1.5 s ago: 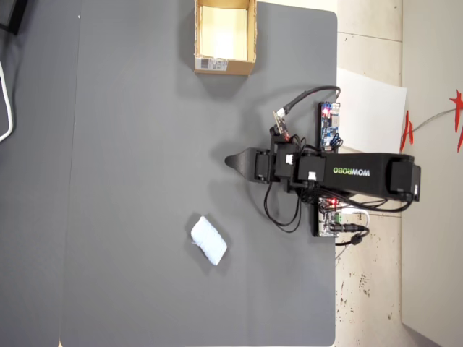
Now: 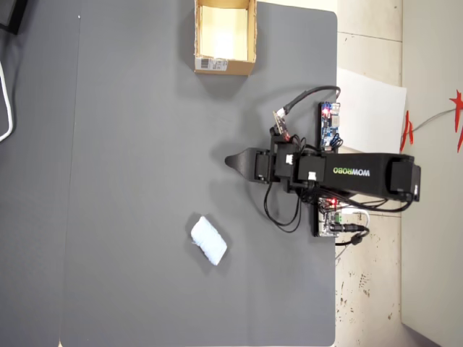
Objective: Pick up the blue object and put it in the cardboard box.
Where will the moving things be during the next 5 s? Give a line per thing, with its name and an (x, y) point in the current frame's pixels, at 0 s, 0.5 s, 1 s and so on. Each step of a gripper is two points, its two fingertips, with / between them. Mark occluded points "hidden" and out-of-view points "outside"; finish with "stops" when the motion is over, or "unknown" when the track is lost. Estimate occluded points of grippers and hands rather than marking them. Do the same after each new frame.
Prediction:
light blue sponge: (209, 241) (209, 241) (209, 241) (209, 241) (209, 241) (208, 241) (207, 243) (207, 241) (210, 227) (219, 177) (228, 119)
black robot gripper: (225, 160)/(229, 161) (225, 160)/(229, 161) (225, 160)/(229, 161) (225, 169)/(228, 169) (227, 205)/(231, 202) (224, 244)/(233, 234) (208, 252)/(224, 238) (202, 252)/(219, 237) (204, 237)/(218, 226) (211, 182)/(223, 178) (221, 113)/(230, 120)

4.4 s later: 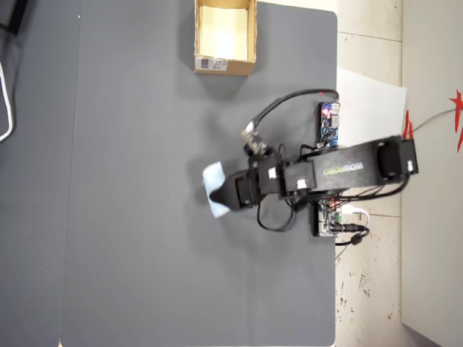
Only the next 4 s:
light blue sponge: (217, 189) (226, 129) (234, 75) (230, 22) (220, 20) (225, 43) stops
black robot gripper: (209, 197)/(222, 190) (218, 126)/(229, 131) (231, 63)/(237, 76) (229, 7)/(231, 27) (229, 0)/(231, 30) (214, 12)/(221, 43) (196, 124)/(205, 129) (213, 166)/(217, 166) (224, 169)/(227, 169)

